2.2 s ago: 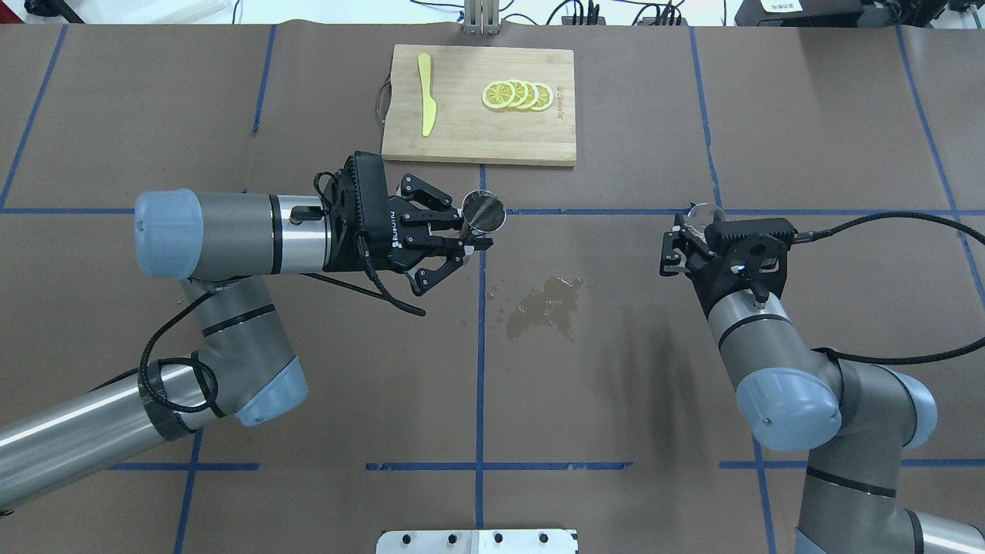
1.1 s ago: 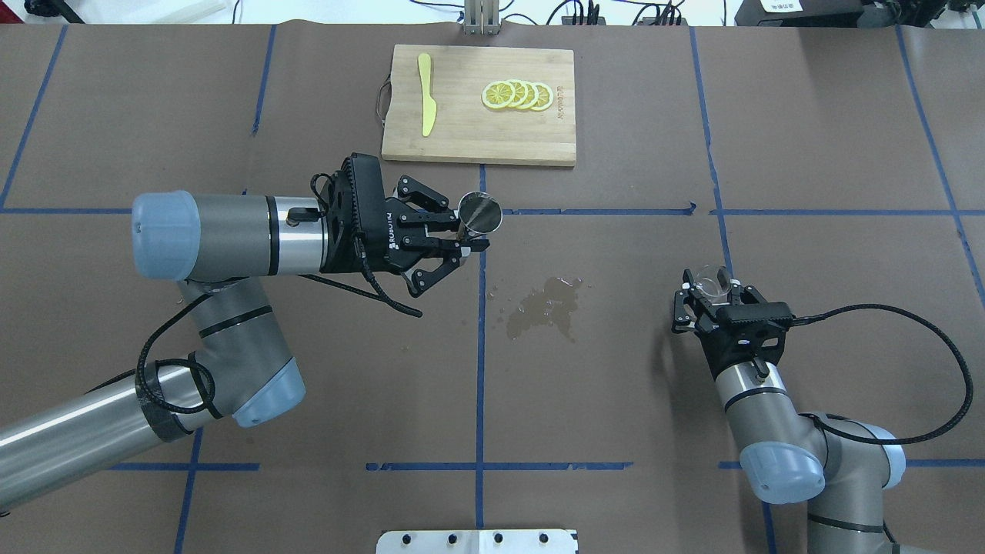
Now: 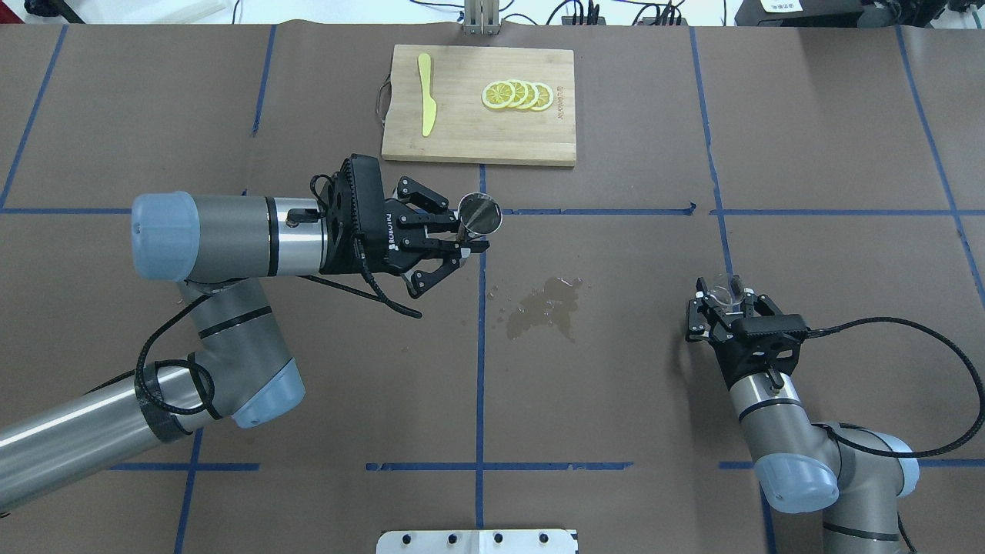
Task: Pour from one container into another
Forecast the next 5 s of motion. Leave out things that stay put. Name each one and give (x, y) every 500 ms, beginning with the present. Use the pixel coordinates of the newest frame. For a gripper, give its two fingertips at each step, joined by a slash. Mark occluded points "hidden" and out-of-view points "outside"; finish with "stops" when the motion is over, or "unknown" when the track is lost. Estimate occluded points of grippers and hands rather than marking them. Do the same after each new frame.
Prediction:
steel jigger: (480, 223) (477, 225) (477, 225) (477, 225) (477, 225) (478, 223) (479, 222) (479, 222) (475, 214) (436, 194) (351, 167)
robot's left gripper: (487, 231)/(490, 247) (485, 232)/(488, 248) (485, 232)/(488, 248) (485, 231)/(488, 248) (485, 231)/(488, 247) (486, 231)/(489, 247) (487, 230)/(490, 246) (487, 229)/(490, 246) (487, 227)/(491, 244) (465, 201)/(470, 217) (388, 172)/(396, 187)
robot's right gripper: (700, 279)/(730, 277) (699, 282)/(730, 279) (687, 287)/(742, 283) (682, 274)/(741, 270) (697, 234)/(761, 227) (749, 174)/(812, 167) (869, 150)/(933, 133) outside outside outside outside

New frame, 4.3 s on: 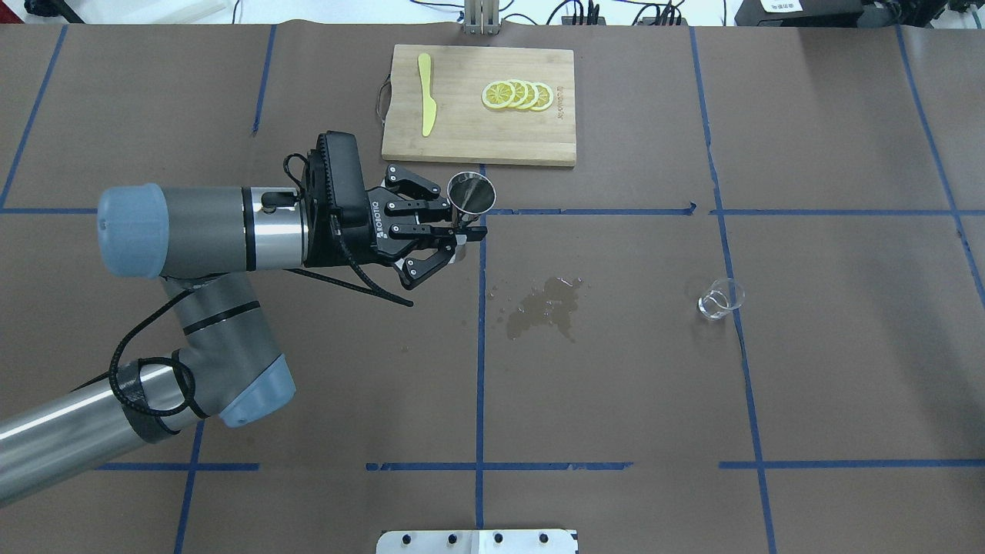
steel jigger: (471, 205) (386, 178) (301, 152) (213, 124) (131, 100) (128, 113) (150, 148) (148, 169) (142, 186) (135, 204) (142, 233)
robot's left gripper: (482, 216)/(486, 232) (423, 183)/(429, 199) (332, 152)/(341, 166) (228, 100)/(241, 108) (152, 90)/(168, 96) (147, 102)/(162, 105) (169, 140)/(184, 141) (154, 161)/(170, 163) (153, 183)/(168, 185) (136, 190)/(151, 190) (150, 226)/(165, 227)

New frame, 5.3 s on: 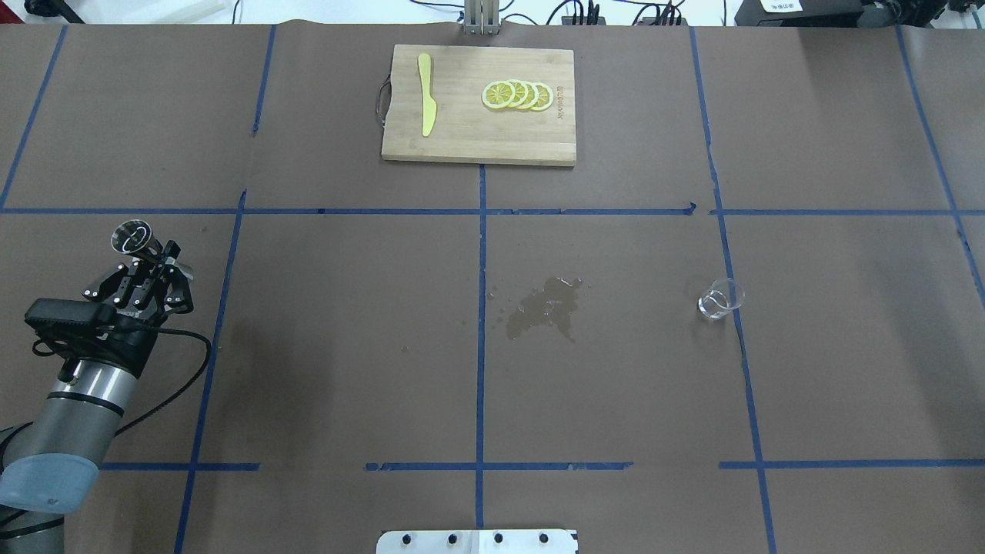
steel jigger: (151, 252) (157, 270) (157, 275) (152, 276) (156, 288) (167, 305) (174, 315) (175, 318) (175, 322) stops
robot's left gripper: (161, 243)/(175, 244) (168, 262)/(182, 263) (168, 268)/(182, 269) (157, 264)/(171, 265) (166, 277)/(180, 278) (180, 295)/(193, 296) (184, 305)/(197, 306) (181, 308)/(195, 310) stops

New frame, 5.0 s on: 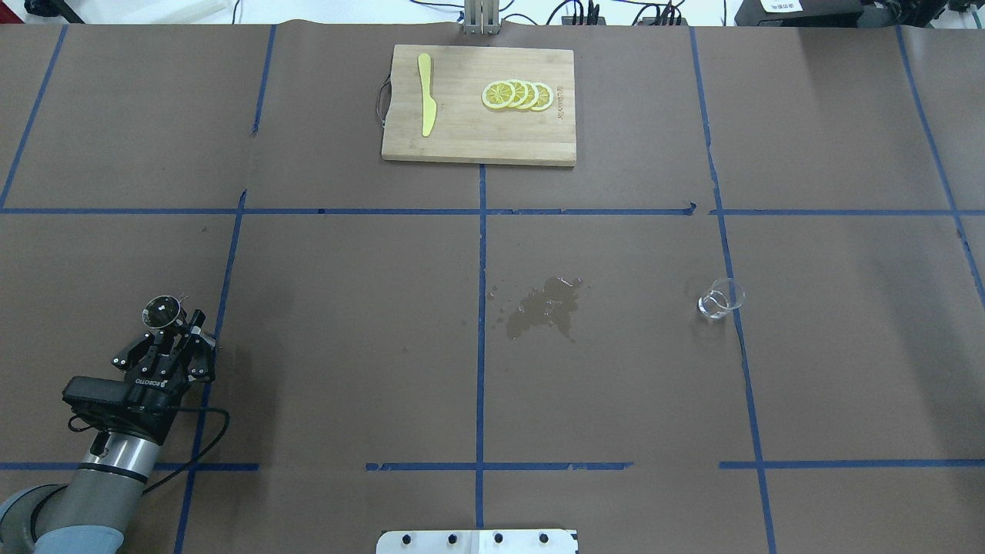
robot's left gripper: (185, 311)/(202, 313) (184, 311)/(202, 314) (180, 311)/(203, 314) (175, 311)/(205, 315) (167, 312)/(211, 317) (147, 313)/(206, 318) (152, 335)/(210, 342) (142, 339)/(202, 345) (124, 338)/(185, 342) (108, 319)/(176, 325) (224, 335)/(303, 348)

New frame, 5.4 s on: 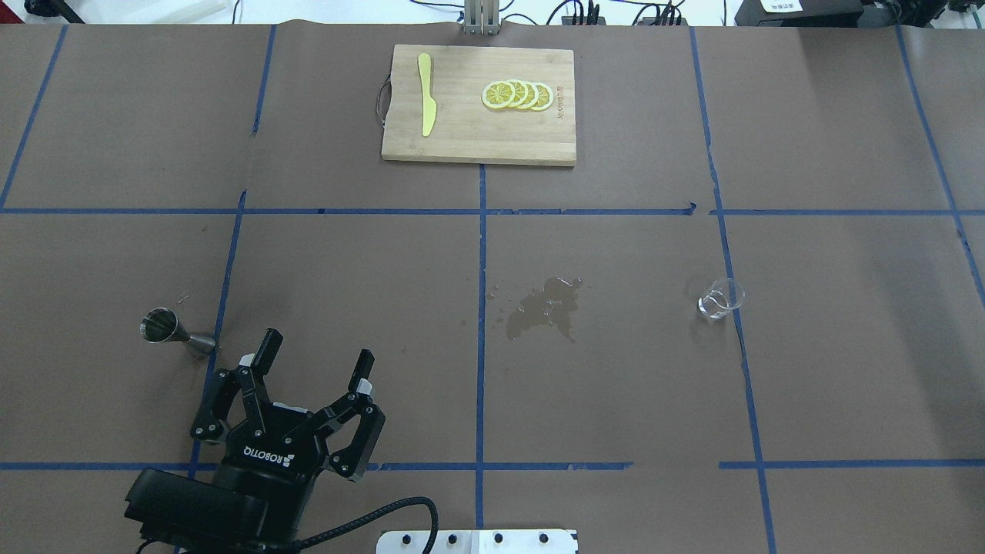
robot's left gripper: (280, 331)/(366, 350) (275, 334)/(360, 356) (235, 344)/(315, 367) (231, 348)/(307, 366) (176, 261)/(255, 262) (106, 158)/(210, 160) (94, 134)/(209, 150) (150, 193)/(256, 213) (216, 328)/(302, 345) (208, 326)/(288, 335) (135, 249)/(225, 244)

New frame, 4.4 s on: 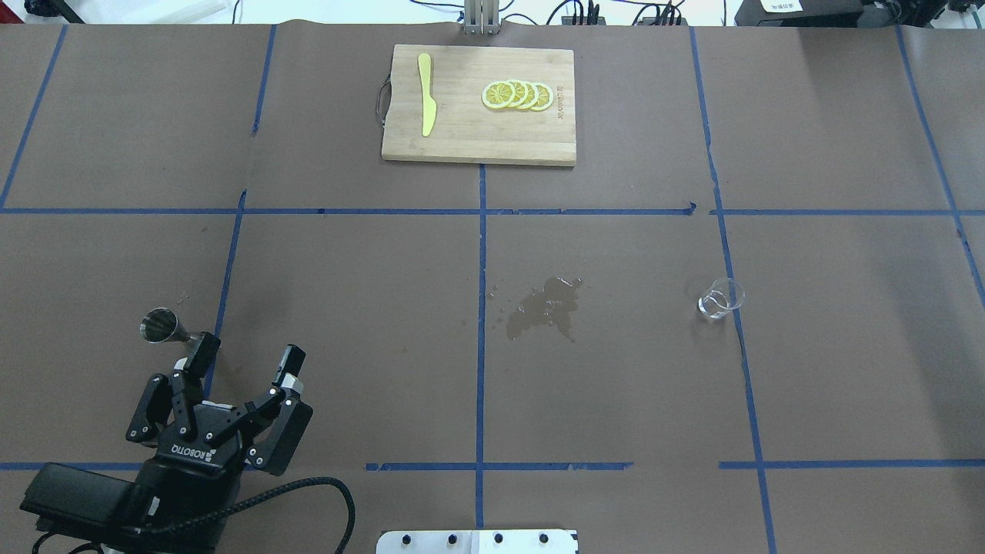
robot's left gripper: (213, 333)/(294, 344) (148, 261)/(235, 257) (51, 172)/(166, 171) (40, 148)/(164, 153) (135, 207)/(228, 197) (108, 222)/(165, 232) outside/(24, 222) outside outside outside outside

